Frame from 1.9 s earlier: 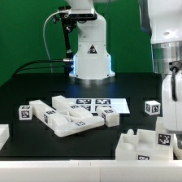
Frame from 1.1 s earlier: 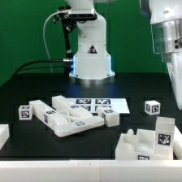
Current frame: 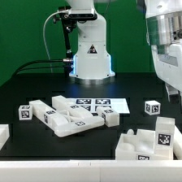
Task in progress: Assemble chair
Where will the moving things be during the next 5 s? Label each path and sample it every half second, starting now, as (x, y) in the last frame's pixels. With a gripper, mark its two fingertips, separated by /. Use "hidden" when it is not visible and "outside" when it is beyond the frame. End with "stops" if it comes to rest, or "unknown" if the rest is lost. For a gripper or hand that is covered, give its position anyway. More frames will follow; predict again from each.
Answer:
gripper: (176, 104)/outside (161, 102)/outside (156, 104)/outside (143, 108)/(177, 107) (138, 109)/(171, 108) (124, 108)/(155, 105) (108, 107)/(136, 106) (104, 108)/(132, 107) (101, 112)/(128, 107) (100, 112)/(125, 111) (99, 113)/(124, 113)

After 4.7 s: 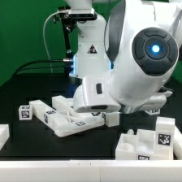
white chair leg: (107, 115) (110, 115) (112, 115) (117, 111) (121, 110) (131, 107) (134, 109) (134, 111) (127, 114) (130, 121) (128, 126)
gripper: (99, 113)/(125, 111) (99, 113)/(124, 114) (106, 113)/(117, 113) (110, 106)/(123, 106) (113, 108)/(126, 108) (122, 104)/(137, 105) (128, 107)/(144, 107) (124, 109)/(141, 109) (118, 111)/(135, 110) (122, 120)/(138, 120) (119, 122)/(135, 122)

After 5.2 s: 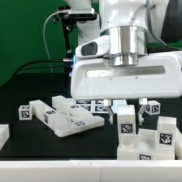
white chair leg: (127, 127) (128, 128) (129, 129) (131, 129) (131, 129) (130, 129) (131, 129) (132, 129) (133, 129) (133, 129) (131, 129)
white chair seat with attached leg: (147, 146) (149, 146) (150, 145) (152, 145) (152, 145) (151, 145) (153, 146) (152, 146) (151, 146) stops
gripper: (118, 124)/(134, 124) (126, 129)/(141, 129) (126, 129)/(141, 130) (116, 126)/(151, 127) (113, 124)/(147, 125) (122, 124)/(137, 125) (128, 123)/(135, 126) (130, 122)/(134, 127) (120, 121)/(148, 127) (114, 123)/(148, 126) (122, 124)/(135, 126)

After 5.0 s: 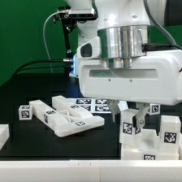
white chair leg: (131, 129) (135, 130) (136, 132) (135, 132) (132, 131) (131, 131) (135, 132) (137, 135) (136, 138) (134, 137) (133, 137)
white chair seat with attached leg: (150, 146) (153, 146) (153, 146) (153, 146) (151, 146) (151, 146) (154, 148) (156, 150) stops
gripper: (122, 124)/(135, 126) (126, 123)/(131, 127) (125, 122)/(136, 126) (111, 123)/(144, 126) (110, 125)/(147, 125) (121, 125)/(136, 126) (126, 124)/(133, 128) (129, 124)/(131, 128) (124, 121)/(148, 129) (119, 123)/(153, 127) (130, 123)/(143, 126)

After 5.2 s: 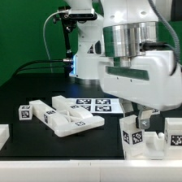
white chair leg: (132, 136) (132, 137) (136, 138) (136, 138) (135, 138) (134, 137) (136, 137) (136, 139) (135, 140) (135, 140) (133, 139)
gripper: (132, 123)/(141, 127) (135, 123)/(138, 127) (125, 121)/(148, 128) (118, 122)/(154, 126) (116, 126)/(154, 126) (127, 125)/(143, 127) (133, 122)/(140, 127) (134, 123)/(137, 128) (120, 126)/(147, 135) (114, 130)/(152, 134) (120, 131)/(145, 134)

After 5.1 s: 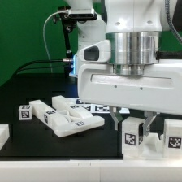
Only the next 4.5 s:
gripper: (124, 131)/(141, 134) (126, 130)/(136, 135) (135, 130)/(136, 135) (133, 130)/(133, 136) (136, 118)/(137, 129) (135, 118)/(138, 130) (136, 108)/(158, 117) (128, 109)/(159, 115) (123, 106)/(161, 106) (120, 108)/(158, 108)

